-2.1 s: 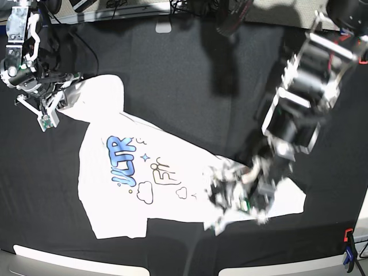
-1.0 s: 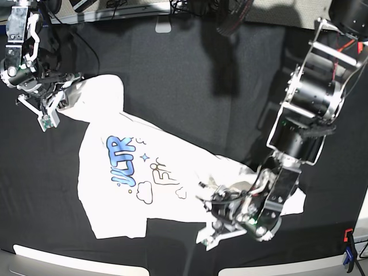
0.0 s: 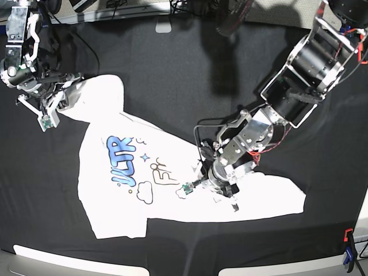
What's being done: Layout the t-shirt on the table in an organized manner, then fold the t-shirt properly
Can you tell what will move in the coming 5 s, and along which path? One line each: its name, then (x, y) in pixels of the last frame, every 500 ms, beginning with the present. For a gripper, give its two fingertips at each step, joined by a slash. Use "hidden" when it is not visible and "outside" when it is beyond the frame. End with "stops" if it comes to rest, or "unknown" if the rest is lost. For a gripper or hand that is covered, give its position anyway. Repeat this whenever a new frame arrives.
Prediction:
white printed t-shirt: (158, 175) (158, 175) (158, 175) (158, 175) (158, 175) (158, 175) (158, 175) (167, 170) (178, 163) (189, 157) (191, 143)
robot's left gripper: (220, 193)/(215, 183) (213, 196)/(209, 186) (219, 192)/(214, 182) (217, 190)/(212, 181) (220, 190)/(215, 181) (221, 194)/(220, 192) (227, 196)/(227, 195) (261, 179)/(260, 178) (289, 145)/(289, 144) (315, 115)/(315, 114) (319, 76)/(318, 75)
robot's right gripper: (67, 107)/(66, 107) (67, 107)/(66, 107) (66, 106)/(66, 106) (66, 105)/(66, 105) (66, 105)/(66, 105) (66, 105)/(66, 105) (66, 105)/(66, 105) (77, 101)/(77, 101) (94, 84)/(94, 84) (103, 47)/(103, 47) (111, 3)/(110, 4)

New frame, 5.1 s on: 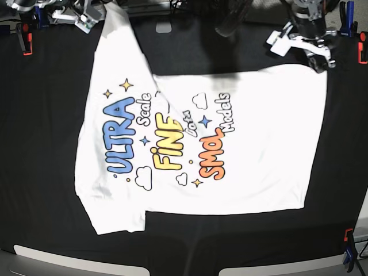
white printed t-shirt: (191, 140) (197, 123) (198, 125) (191, 139) (189, 148) stops
robot's left gripper: (323, 74)/(322, 74) (359, 87)/(358, 86) (352, 95)/(351, 94) (342, 124)/(341, 124) (326, 144)/(325, 143) (328, 147)/(327, 147) (319, 149)/(319, 148) (330, 148)/(315, 140) (330, 147)/(316, 139) (330, 147)/(316, 139) (313, 132)/(298, 123)
robot's right gripper: outside outside (70, 42)/(69, 42) (58, 106)/(58, 106) (73, 126)/(73, 126) (92, 142)/(92, 142) (97, 160)/(96, 161) (124, 136)/(113, 146) (118, 93)/(104, 98) (126, 80)/(113, 81) (119, 82)/(105, 83)

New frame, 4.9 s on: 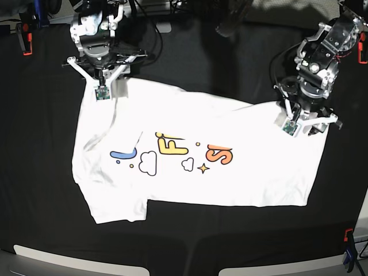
white printed t-shirt: (190, 148) (190, 148) (190, 148) (190, 148) (191, 148) (191, 148) (191, 148) (191, 147) (193, 151) (194, 152) (197, 146)
robot's left gripper: (313, 135)/(298, 127) (331, 124)/(319, 113) (322, 109)/(313, 95) (318, 113)/(312, 106) (320, 107)/(320, 106) (321, 107)/(320, 106) (321, 107)/(321, 107) (326, 108)/(326, 107) (327, 107)/(327, 107) (328, 107)/(327, 106) (331, 105)/(331, 104)
robot's right gripper: (119, 81)/(105, 83) (121, 83)/(107, 84) (120, 92)/(106, 94) (120, 92)/(106, 93) (120, 90)/(106, 92) (119, 80)/(109, 81) (106, 81)/(105, 81) (72, 88)/(71, 88) (39, 116)/(38, 117) (49, 145)/(48, 145) (72, 96)/(71, 97)

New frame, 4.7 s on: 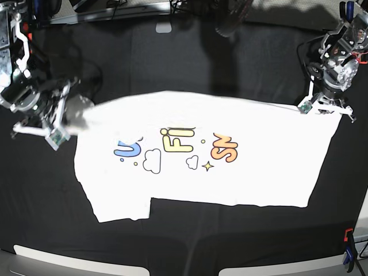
white printed t-shirt: (194, 151) (200, 143) (202, 134) (200, 124) (191, 108) (186, 102) stops
robot's left gripper: (328, 106)/(328, 106) (334, 102)/(334, 102) (333, 98)/(333, 97) (332, 79)/(332, 79) (317, 50)/(317, 50) (318, 46)/(318, 46) (331, 54)/(318, 39) (335, 62)/(319, 46) (319, 117)/(301, 102) (336, 185)/(318, 181) (337, 153)/(327, 160)
robot's right gripper: (65, 124)/(65, 125) (69, 85)/(68, 85) (72, 55)/(72, 55) (52, 52)/(52, 52) (44, 38)/(43, 39) (30, 47)/(30, 47) (33, 44)/(24, 57) (29, 56)/(19, 69) (47, 80)/(34, 90) (62, 106)/(47, 114) (62, 106)/(47, 114)

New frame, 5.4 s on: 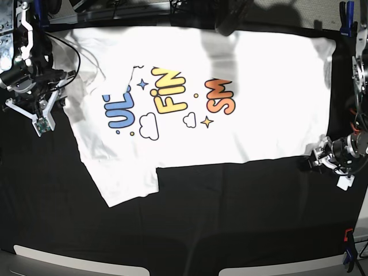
white printed t-shirt: (185, 100) (185, 100) (185, 100) (185, 100) (185, 100) (185, 100) (184, 117) (183, 119) (183, 107) (182, 98) (181, 97)
robot's left gripper: (312, 148)/(301, 152) (314, 136)/(304, 140) (309, 145)/(308, 145) (308, 146)/(308, 146) (308, 146)/(308, 146) (308, 146)/(308, 146) (311, 170)/(310, 170) (308, 163)/(307, 163) (300, 149)/(300, 149) (298, 116)/(297, 116) (305, 110)/(305, 109)
robot's right gripper: (62, 107)/(47, 114) (63, 108)/(48, 115) (64, 117)/(49, 124) (57, 173)/(44, 173) (97, 172)/(86, 171) (109, 172)/(108, 172) (87, 192)/(86, 192) (92, 201)/(92, 201) (96, 157)/(95, 157) (85, 120)/(85, 121) (85, 114)/(85, 114)

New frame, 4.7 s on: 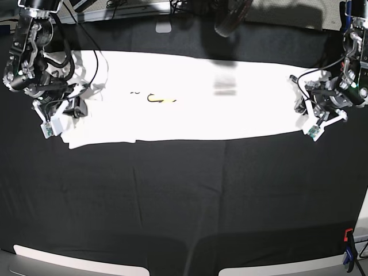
robot's left gripper: (300, 111)/(300, 110) (299, 107)/(298, 106) (318, 104)/(317, 104) (317, 99)/(316, 98) (325, 100)/(310, 91) (340, 109)/(324, 101) (336, 127)/(318, 120) (350, 134)/(331, 131) (338, 137)/(319, 134) (334, 139)/(315, 135) (337, 142)/(319, 139)
robot's right gripper: (85, 117)/(85, 117) (87, 121)/(86, 121) (79, 110)/(78, 110) (81, 99)/(80, 99) (80, 91)/(68, 96) (50, 96)/(38, 98) (42, 127)/(33, 129) (79, 135)/(70, 137) (89, 119)/(83, 116) (72, 131)/(66, 129) (69, 132)/(57, 136)

